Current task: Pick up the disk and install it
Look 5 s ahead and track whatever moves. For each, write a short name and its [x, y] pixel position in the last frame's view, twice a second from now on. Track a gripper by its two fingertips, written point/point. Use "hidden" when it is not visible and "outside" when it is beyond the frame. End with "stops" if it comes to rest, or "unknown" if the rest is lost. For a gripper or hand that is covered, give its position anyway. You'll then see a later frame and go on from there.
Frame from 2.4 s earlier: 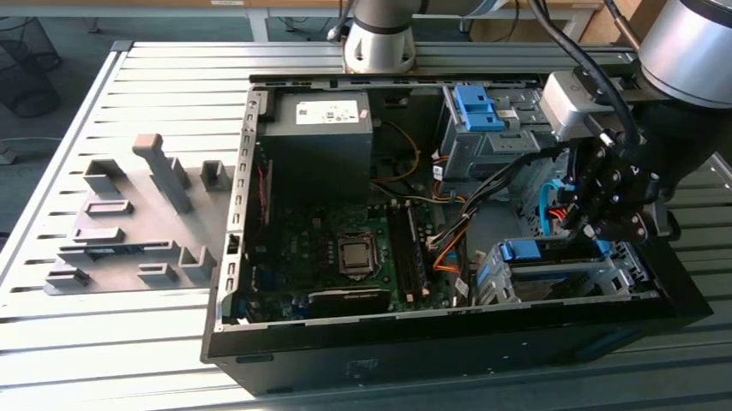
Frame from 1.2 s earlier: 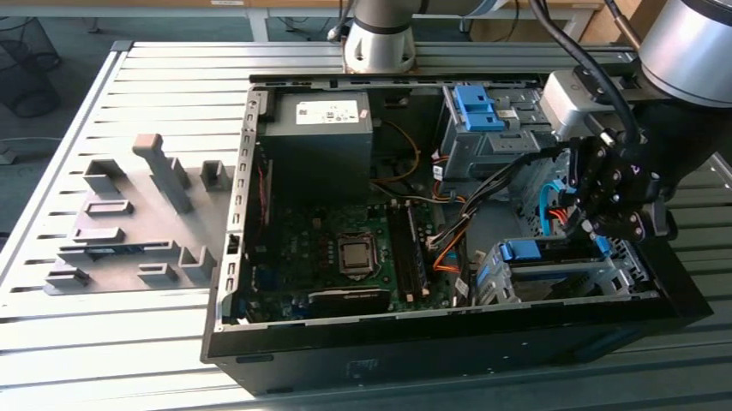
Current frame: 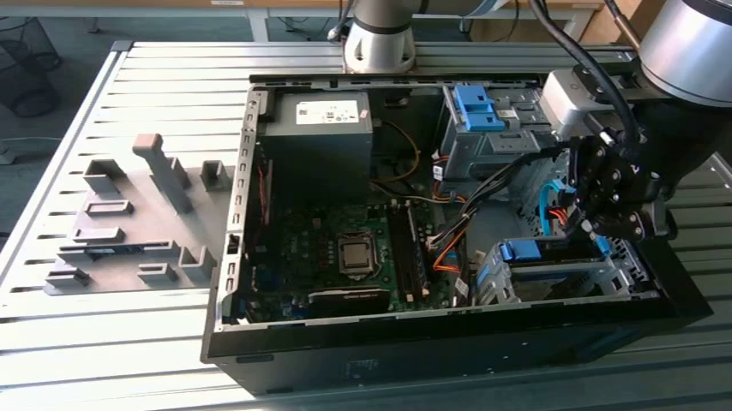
gripper: [577, 230]/[577, 230] [569, 230]/[569, 231] [570, 233]/[570, 234] [576, 227]/[576, 227] [586, 215]/[586, 216] [588, 209]/[588, 209] [585, 206]/[585, 206] [582, 195]/[582, 195] [577, 186]/[578, 187] [573, 178]/[573, 178] [572, 177]/[572, 177]

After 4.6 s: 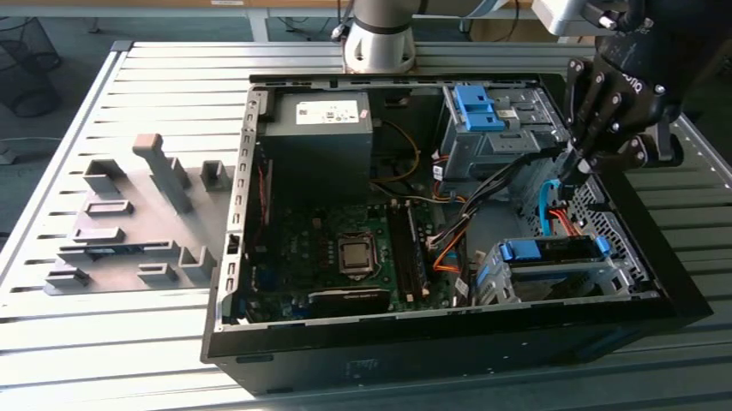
gripper: [572, 177]/[572, 178] [571, 177]/[572, 178] [570, 175]/[573, 181] [569, 176]/[572, 182] [565, 172]/[571, 184] [563, 175]/[568, 186] [560, 180]/[566, 191] [559, 186]/[565, 197] [561, 190]/[563, 195] [562, 193]/[565, 198] [566, 203]/[568, 208]

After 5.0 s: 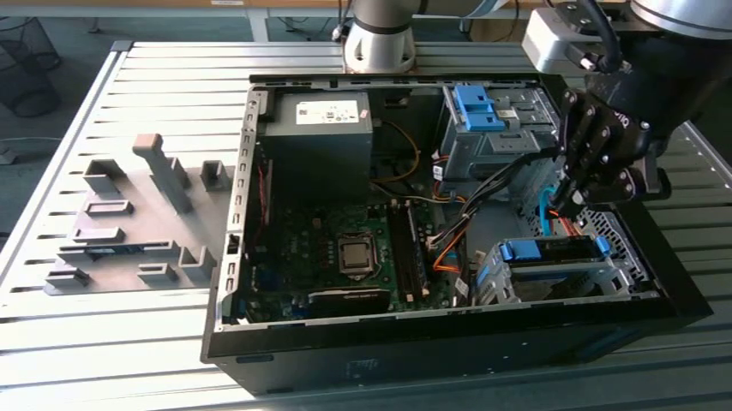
gripper: [566, 203]/[568, 208] [564, 206]/[566, 211] [562, 210]/[564, 215] [562, 216]/[564, 222] [558, 212]/[560, 217] [558, 214]/[560, 220] [560, 221]/[562, 227] [560, 221]/[562, 227] [560, 225]/[562, 231] stops

